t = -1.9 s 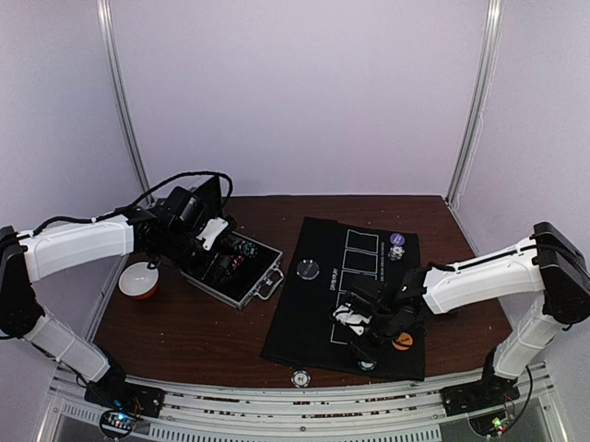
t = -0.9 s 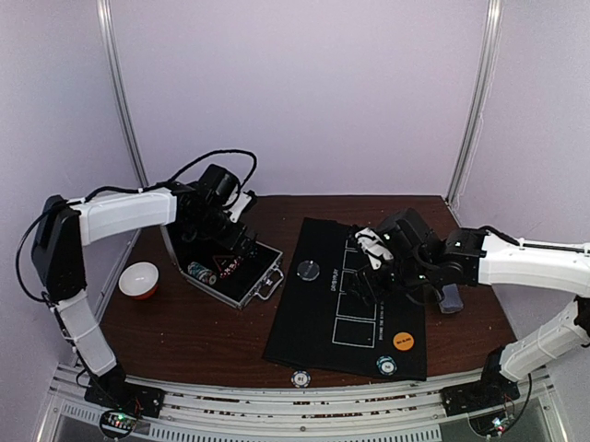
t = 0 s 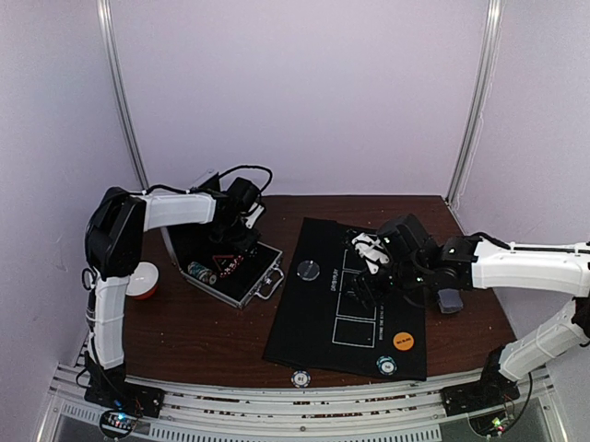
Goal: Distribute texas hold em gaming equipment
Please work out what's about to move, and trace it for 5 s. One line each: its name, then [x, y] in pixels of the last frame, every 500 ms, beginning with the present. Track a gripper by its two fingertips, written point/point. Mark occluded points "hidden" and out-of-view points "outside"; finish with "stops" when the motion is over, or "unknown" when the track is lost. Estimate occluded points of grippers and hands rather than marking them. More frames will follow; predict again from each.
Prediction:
teal and black poker chips: [245, 248] hidden hidden hidden hidden [266, 236] hidden hidden hidden hidden [272, 257]
left gripper: [242, 256]/[254, 252] [250, 256]/[262, 249] [253, 260]/[265, 251] [250, 258]/[261, 251] [258, 237]/[264, 230] [273, 241]/[275, 234] [281, 246]/[281, 239] [281, 247]/[281, 240] [280, 248]/[280, 241] [278, 251]/[279, 243] [276, 255]/[276, 247]
right gripper: [347, 296]/[372, 308] [344, 296]/[369, 308] [344, 296]/[369, 308] [344, 297]/[369, 310] [343, 278]/[369, 293] [322, 263]/[347, 279] [282, 266]/[298, 282] [275, 262]/[291, 277] [274, 262]/[291, 276] [271, 261]/[287, 273] [268, 259]/[281, 269]

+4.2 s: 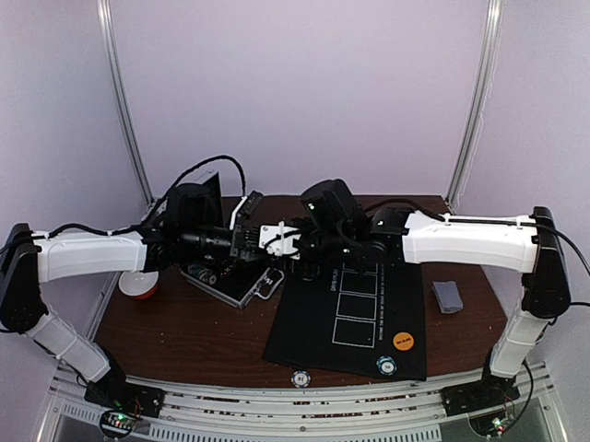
teal and black poker chips: hidden hidden [272, 257] [283, 267] [317, 304] [343, 335] [352, 351] [355, 357] [356, 359] [352, 363] [345, 369]
left gripper: [280, 249]/[280, 241] [278, 253]/[278, 244] [275, 257]/[276, 248] [274, 258]/[274, 247] [269, 255]/[269, 248] [266, 254]/[266, 248] [264, 255]/[264, 248] [263, 255]/[263, 249] [262, 254]/[262, 248] stops
right gripper: [274, 262]/[290, 276] [270, 261]/[284, 272] [267, 259]/[279, 267] [277, 269]/[290, 277] [311, 305]/[325, 313] [335, 336]/[350, 343] [344, 353]/[361, 359] [347, 358]/[364, 364] [347, 359]/[365, 365] [343, 359]/[367, 366] [338, 358]/[369, 368]

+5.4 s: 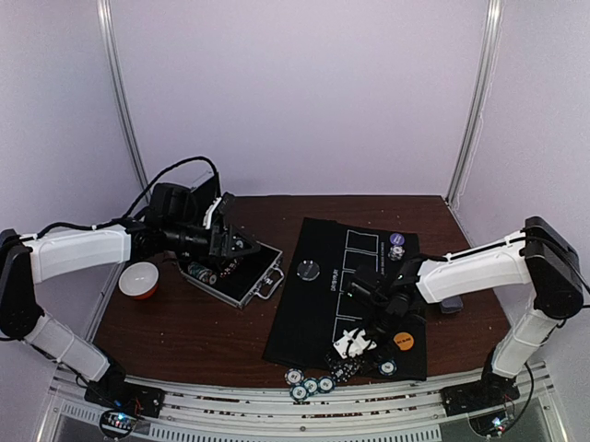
deck of blue-backed cards: [448, 296] [448, 296] [448, 296] [448, 296] [448, 296] [448, 296] [448, 296] [448, 296] [448, 297] [446, 297] [439, 282]
left gripper: [260, 250]/[260, 245] [252, 250]/[255, 243] [229, 265]/[240, 254] [223, 266]/[236, 256] [231, 257]/[243, 248] [235, 248]/[246, 238] [236, 247]/[246, 237] [235, 246]/[246, 236] [235, 245]/[245, 235] [234, 244]/[244, 234] [243, 229]/[248, 222]
right gripper: [336, 357]/[370, 368] [320, 327]/[356, 338] [367, 321]/[386, 321] [371, 337]/[398, 335] [373, 315]/[400, 315] [418, 282]/[452, 281] [433, 288]/[465, 280] [435, 297]/[465, 287] [437, 304]/[463, 294] [438, 308]/[458, 298] [435, 293]/[451, 285]

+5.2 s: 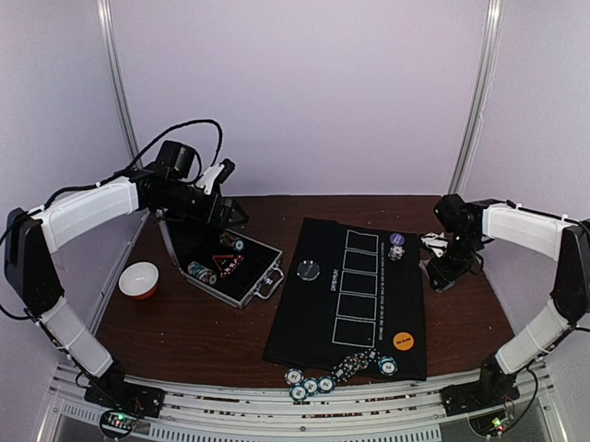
deck of blue-backed cards: [437, 275] [340, 245] [293, 250] [278, 253] [280, 256] [283, 262] [287, 262] [285, 257] [287, 256] stops
left gripper: [246, 222]/[249, 217] [270, 226]/[271, 223] [277, 235]/[279, 229] [275, 240]/[277, 233] [278, 243]/[280, 236] [282, 247]/[284, 241] stops
right gripper: [433, 287]/[449, 279] [346, 255]/[341, 240] [299, 259]/[295, 243] [285, 262]/[281, 246] [288, 266]/[284, 250] [293, 272]/[289, 257] [297, 272]/[294, 257] [295, 267]/[293, 253] [296, 266]/[295, 252] stops

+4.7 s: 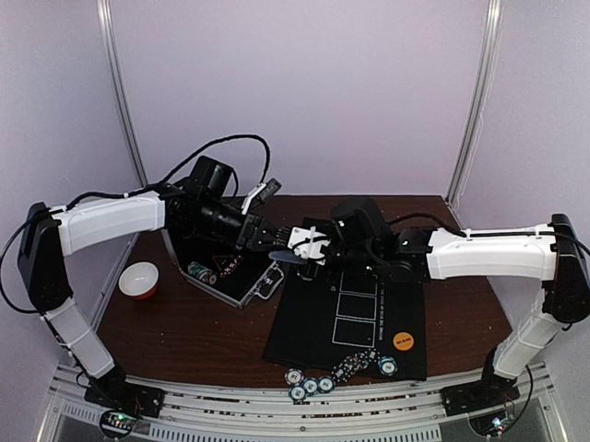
deck of blue-backed cards: [289, 257] [288, 253] [288, 249] [289, 247] [289, 248] [289, 248] [293, 245] [314, 242] [355, 219] [370, 214] [378, 216]
blue-backed playing card: hidden hidden [285, 246] [286, 243] [286, 243] [287, 244] [289, 237] [287, 217] [301, 242] [343, 269] [391, 294]
left gripper: [286, 246]/[288, 241] [282, 242]/[283, 237] [275, 237]/[276, 233] [266, 234]/[267, 230] [271, 239]/[272, 236] [273, 239]/[274, 236] [275, 230]/[275, 227] [269, 209]/[269, 206] [283, 235]/[283, 232] [327, 263]/[327, 260] [378, 288]/[378, 285]
right gripper: [299, 267]/[297, 252] [299, 263]/[298, 249] [299, 260]/[299, 247] [299, 260]/[299, 246] [299, 260]/[299, 246] [299, 260]/[299, 246] [305, 257]/[305, 244] [323, 252]/[322, 238] [361, 230]/[361, 216] [376, 226]/[377, 211] [383, 228]/[384, 213]

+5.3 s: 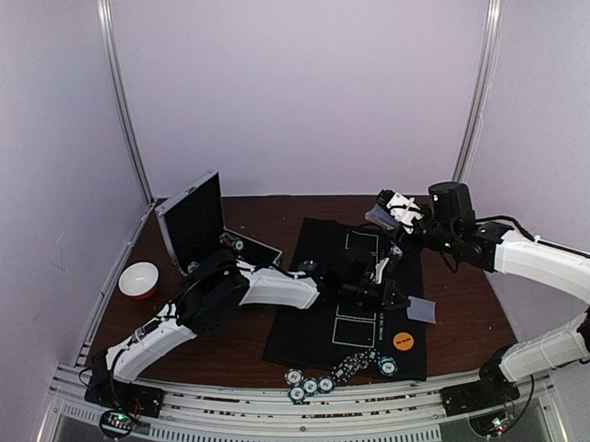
deck of blue-backed cards: [383, 217] [383, 221] [383, 222] [382, 218] [375, 218] [357, 230] [343, 237] [339, 232] [335, 230] [331, 231] [326, 228]
left gripper: [410, 304]/[410, 301] [411, 309]/[411, 306] [404, 310]/[407, 302] [371, 285]/[374, 276] [329, 248]/[332, 240] [335, 222]/[336, 217] [334, 228]/[335, 219] [318, 219]/[314, 197] [307, 221]/[304, 187] [310, 242]/[316, 200] [315, 245]/[323, 204]
right gripper: [388, 229]/[389, 215] [389, 232]/[390, 218] [389, 233]/[390, 219] [388, 230]/[389, 215] [381, 229]/[382, 215] [364, 241]/[362, 226] [351, 247]/[349, 232] [348, 244]/[345, 228] [344, 242]/[342, 226] [340, 243]/[337, 227] [336, 240]/[333, 225]

